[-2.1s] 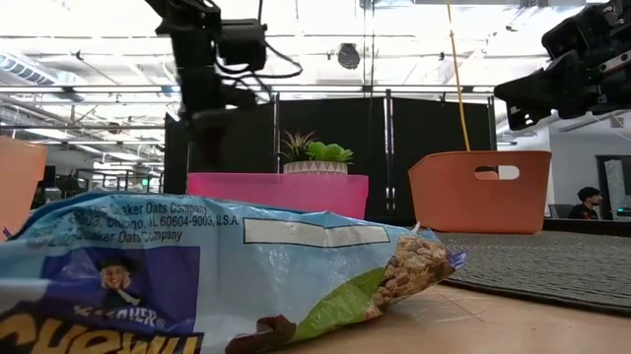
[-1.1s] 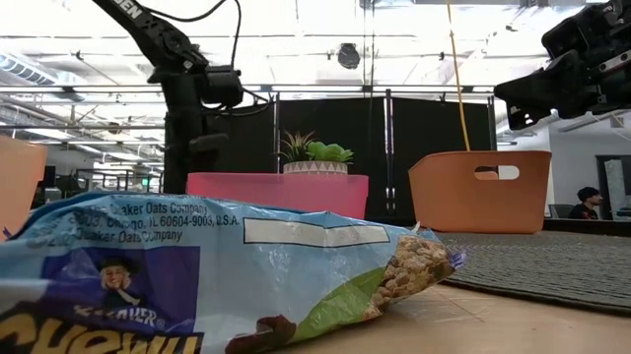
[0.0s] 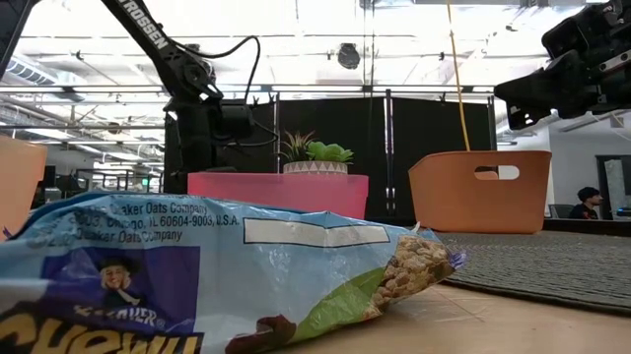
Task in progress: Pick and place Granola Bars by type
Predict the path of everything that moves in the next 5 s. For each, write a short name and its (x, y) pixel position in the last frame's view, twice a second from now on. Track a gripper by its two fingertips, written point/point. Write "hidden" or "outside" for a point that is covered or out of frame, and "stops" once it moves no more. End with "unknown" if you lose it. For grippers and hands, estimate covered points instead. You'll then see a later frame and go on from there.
small brown wrapped granola bar: hidden hidden (195, 181) (208, 123) (226, 94) (248, 79) (275, 90) (265, 135) (264, 154) hidden hidden
robot's left gripper: (203, 218)/(211, 221) (204, 219)/(205, 219) (214, 174)/(215, 174) (225, 105)/(225, 105) (235, 83)/(235, 82) (259, 54)/(259, 53) (291, 59)/(290, 59) (274, 109)/(275, 109) (270, 137)/(271, 136) (279, 178)/(279, 178) (277, 180)/(281, 175)

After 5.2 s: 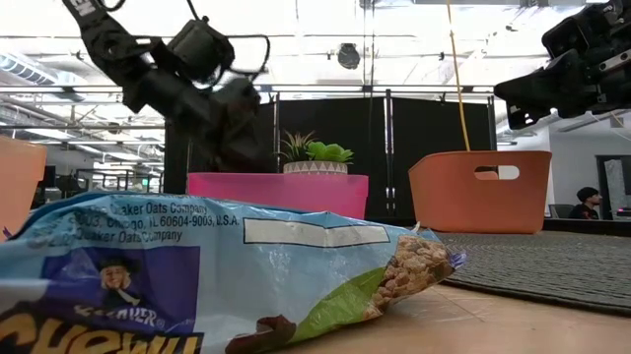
robot's left gripper: (277, 172)/(279, 166) (224, 134)/(224, 131) (212, 104)/(211, 100) (192, 82)/(191, 80) (167, 125)/(168, 124) (140, 156)/(140, 156) (97, 153)/(97, 153) (83, 190)/(83, 190) (78, 202)/(85, 206) (83, 204)/(93, 210) (75, 208)/(86, 214)

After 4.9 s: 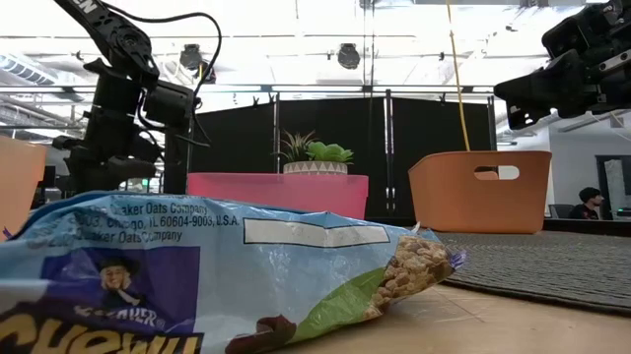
robot's left gripper: (81, 205)/(92, 211) (56, 214)/(67, 221) (56, 214)/(67, 221) (58, 214)/(69, 221) (68, 216)/(79, 222) (68, 215)/(80, 222) (69, 215)/(79, 222) (71, 216)/(82, 222) (76, 218)/(77, 219) stops

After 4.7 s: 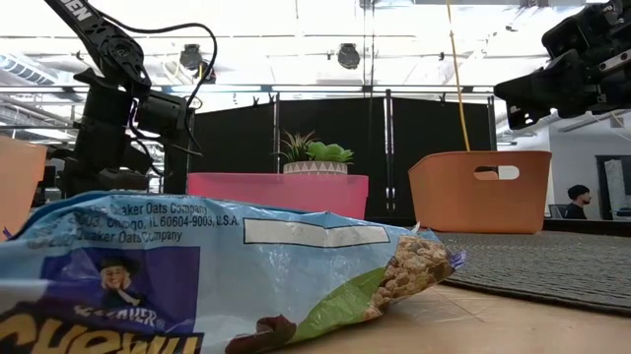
white and orange wrapped granola bar: hidden hidden hidden hidden (152, 179) (188, 151) (214, 134) (238, 128) (266, 132) (277, 173) hidden
robot's left gripper: (77, 219)/(77, 219) (77, 219)/(78, 219) (77, 219)/(78, 219) (101, 214)/(101, 214) (151, 185)/(151, 185) (198, 145)/(198, 145) (237, 124)/(237, 124) (249, 104)/(249, 104) (280, 118)/(280, 118) (280, 176)/(280, 176) (290, 180)/(290, 179)

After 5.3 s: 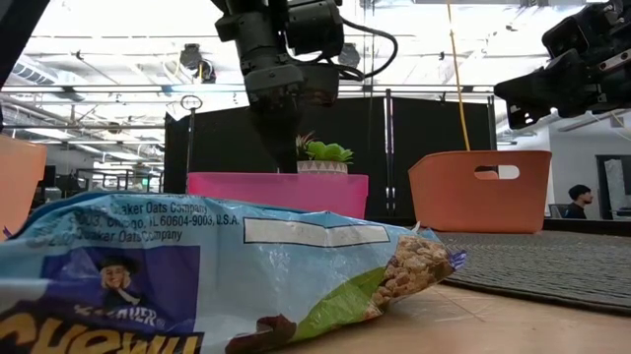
robot's left gripper: (292, 180)/(292, 179) (215, 161)/(213, 162) (184, 166)/(182, 167) (171, 183)/(168, 184) (185, 184)/(178, 187) (183, 186)/(177, 187) (169, 202)/(162, 203) (156, 219)/(147, 219) (156, 223)/(148, 223) (159, 223)/(151, 223) (161, 224)/(161, 224)

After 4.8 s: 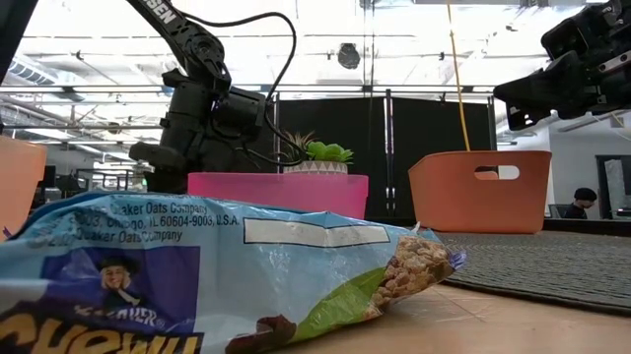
light blue wrapped granola bar: hidden hidden (158, 191) (190, 155) (231, 111) (228, 103) (225, 90) (249, 94) (258, 118) (262, 146) (264, 169)
robot's left gripper: (157, 223)/(156, 223) (168, 225)/(168, 225) (181, 195)/(181, 195) (221, 118)/(221, 118) (234, 76)/(234, 76) (222, 69)/(222, 69) (220, 55)/(220, 55) (245, 46)/(245, 46) (304, 99)/(304, 99) (290, 140)/(290, 140) (281, 151)/(281, 150)

